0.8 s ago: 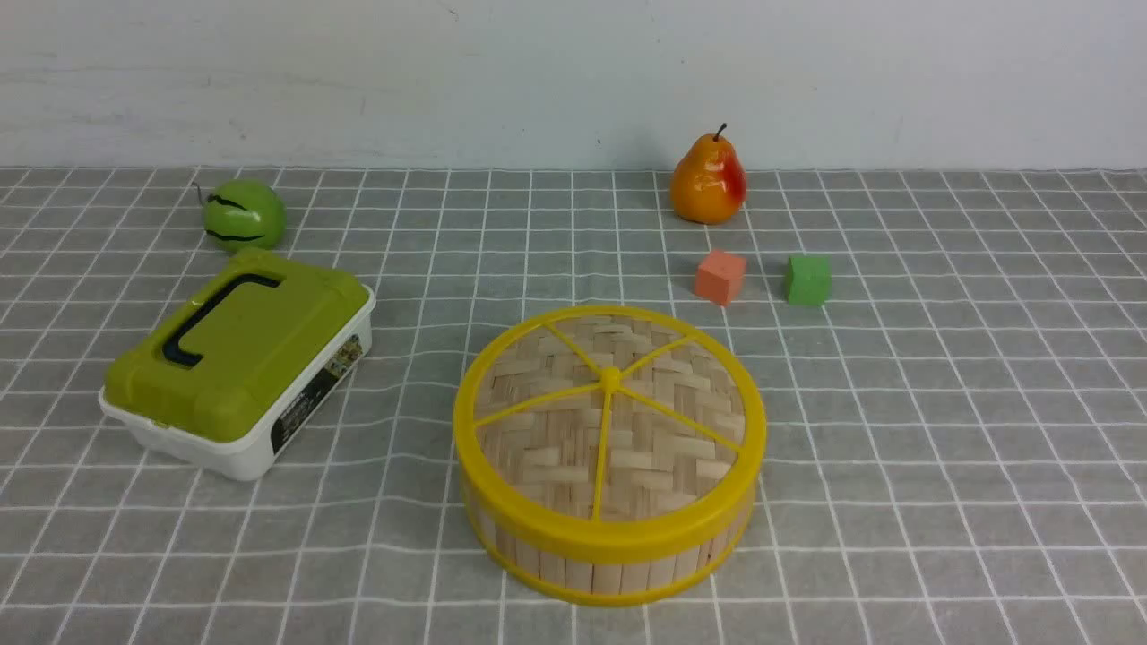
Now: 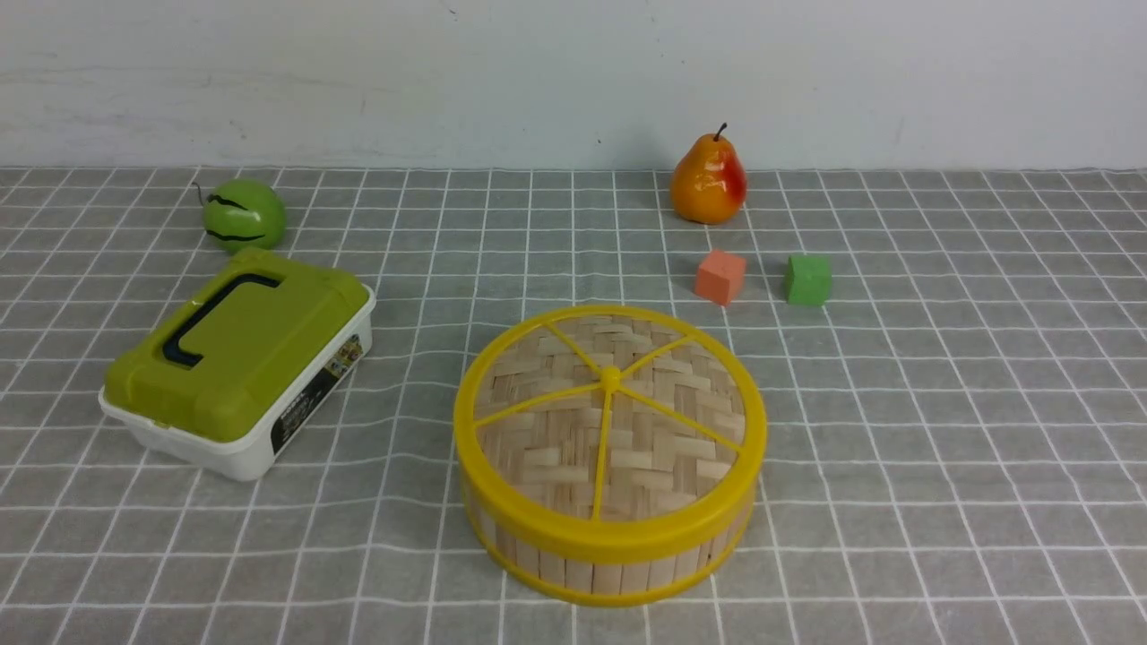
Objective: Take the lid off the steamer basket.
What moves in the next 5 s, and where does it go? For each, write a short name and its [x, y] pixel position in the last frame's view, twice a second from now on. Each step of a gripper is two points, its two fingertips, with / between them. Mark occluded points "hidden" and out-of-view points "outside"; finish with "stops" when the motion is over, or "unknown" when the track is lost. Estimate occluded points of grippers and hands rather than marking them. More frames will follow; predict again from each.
robot's right gripper: outside outside outside outside outside outside [958, 266]/[960, 264] [636, 319]/[653, 305] [581, 382]/[628, 351] [593, 378]/[609, 367] [596, 365]/[607, 358]

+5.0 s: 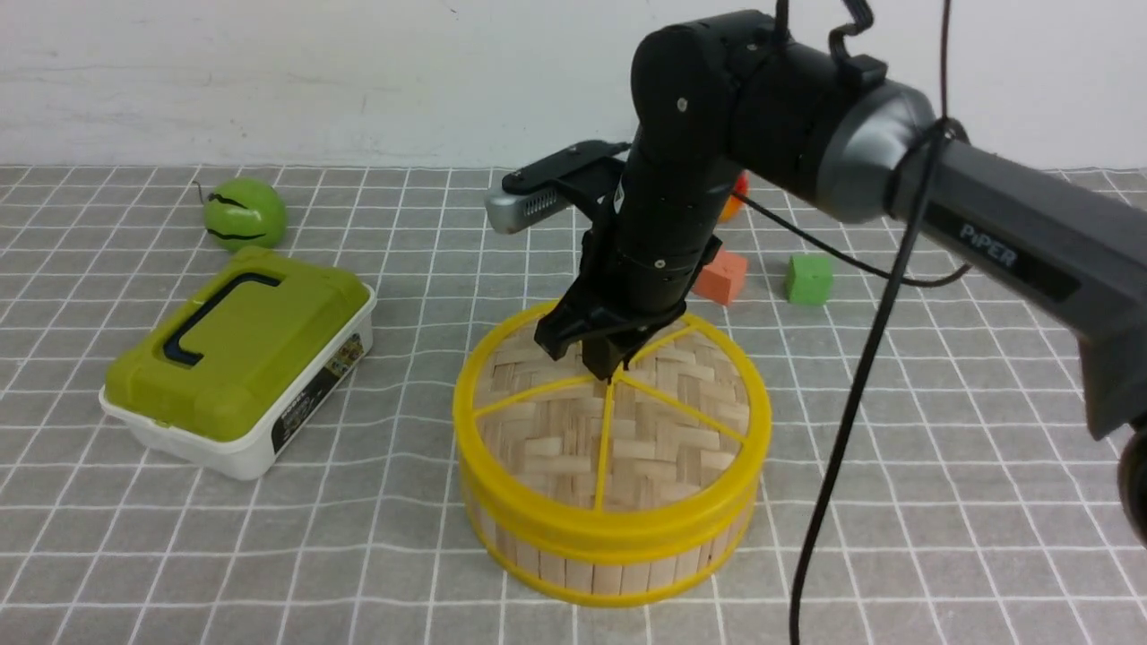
yellow-rimmed woven steamer lid: [613, 419] [886, 351] [987, 468] [947, 482] [934, 487] stops
robot's right gripper: [596, 365]/[607, 358] [807, 122]/[821, 115] [975, 410]/[988, 407] [915, 416]/[971, 408] outside outside outside outside outside stops

